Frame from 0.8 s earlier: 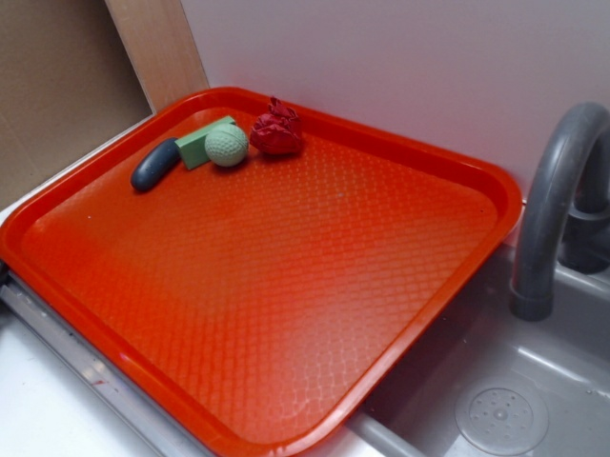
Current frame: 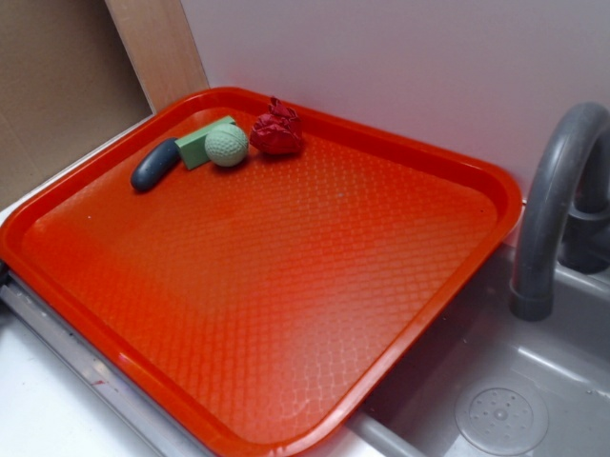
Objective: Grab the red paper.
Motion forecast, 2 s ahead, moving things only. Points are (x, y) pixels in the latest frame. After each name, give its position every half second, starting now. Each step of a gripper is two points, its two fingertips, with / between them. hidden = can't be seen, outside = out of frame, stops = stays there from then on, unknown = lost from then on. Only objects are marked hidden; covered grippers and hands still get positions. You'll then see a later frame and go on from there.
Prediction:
robot's right gripper: outside outside (134, 54)/(168, 66) (249, 106)/(279, 124) (282, 132)/(311, 155)

